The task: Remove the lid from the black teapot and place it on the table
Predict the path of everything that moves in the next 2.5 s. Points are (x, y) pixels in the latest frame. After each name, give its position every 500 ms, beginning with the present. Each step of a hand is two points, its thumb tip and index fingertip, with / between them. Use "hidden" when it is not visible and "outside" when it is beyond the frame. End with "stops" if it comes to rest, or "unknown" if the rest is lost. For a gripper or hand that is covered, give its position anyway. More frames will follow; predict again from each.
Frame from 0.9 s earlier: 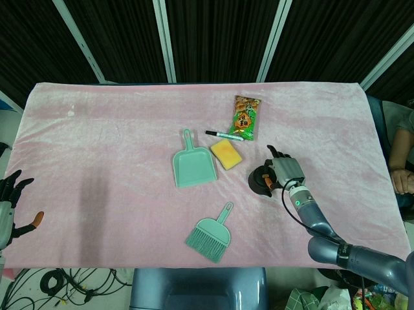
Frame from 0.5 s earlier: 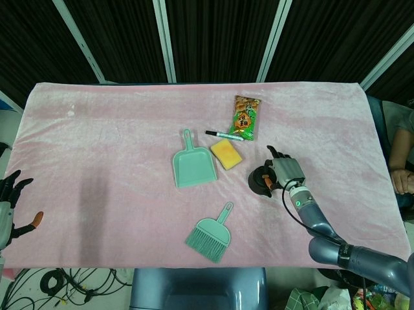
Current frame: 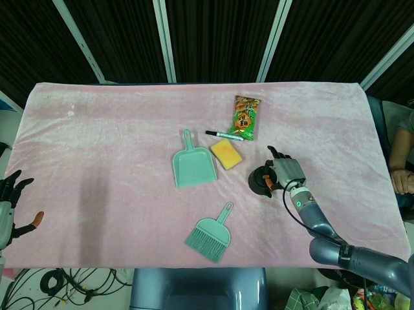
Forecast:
black teapot lid: (264, 176) (263, 175) (276, 167) (299, 172) (301, 180) (301, 182)
right robot hand: (265, 176)/(266, 172) (263, 174)/(264, 171) (276, 166)/(278, 162) (299, 170)/(301, 167) (301, 179)/(303, 173) (301, 189)/(303, 158)

